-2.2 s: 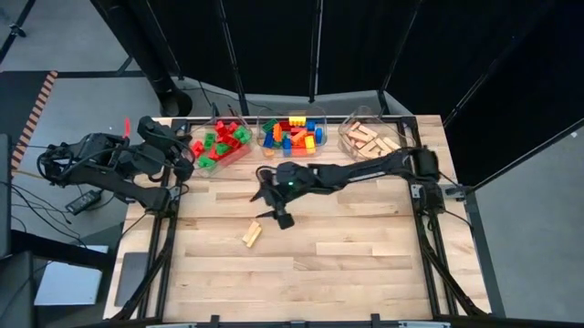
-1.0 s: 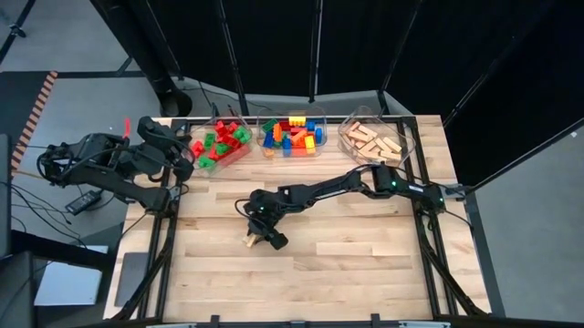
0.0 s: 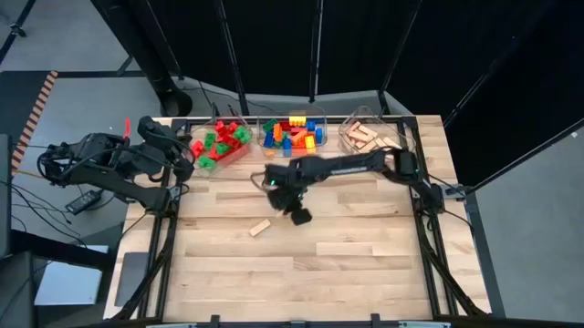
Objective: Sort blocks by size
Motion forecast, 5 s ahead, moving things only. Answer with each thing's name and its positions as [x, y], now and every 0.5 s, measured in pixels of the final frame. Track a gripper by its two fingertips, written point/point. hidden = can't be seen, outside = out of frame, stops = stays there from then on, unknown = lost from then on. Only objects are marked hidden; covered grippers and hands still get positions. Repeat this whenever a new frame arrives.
light wooden block: [284, 208] hidden hidden hidden [367, 146] [367, 146] [367, 146] [367, 146] [367, 146] hidden hidden
robot's right gripper: [283, 216]/[281, 213] [308, 150]/[308, 147] [361, 128]/[364, 126] [336, 131]/[345, 122] [288, 194]/[287, 179] [257, 215]/[254, 199] [260, 231]/[252, 213] [259, 238]/[253, 221] [258, 230]/[257, 224] [272, 188]/[271, 181] [342, 150]/[344, 144]

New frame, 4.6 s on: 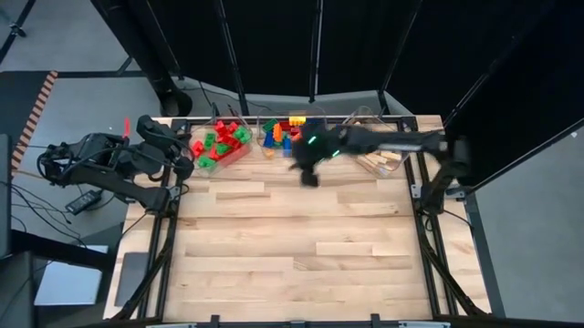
robot's left gripper: [190, 135]/[191, 135] [188, 130]/[188, 130] [186, 128]/[187, 128] [196, 130]/[196, 130] [170, 134]/[170, 134] [210, 166]/[210, 166] [224, 177]/[224, 177] [226, 179]/[226, 180] stops
robot's right gripper: [286, 173]/[285, 166] [349, 146]/[352, 140] [362, 148]/[370, 141] [382, 156]/[388, 142] [423, 182]/[417, 159] [406, 185]/[391, 165] [369, 196]/[363, 178] stops

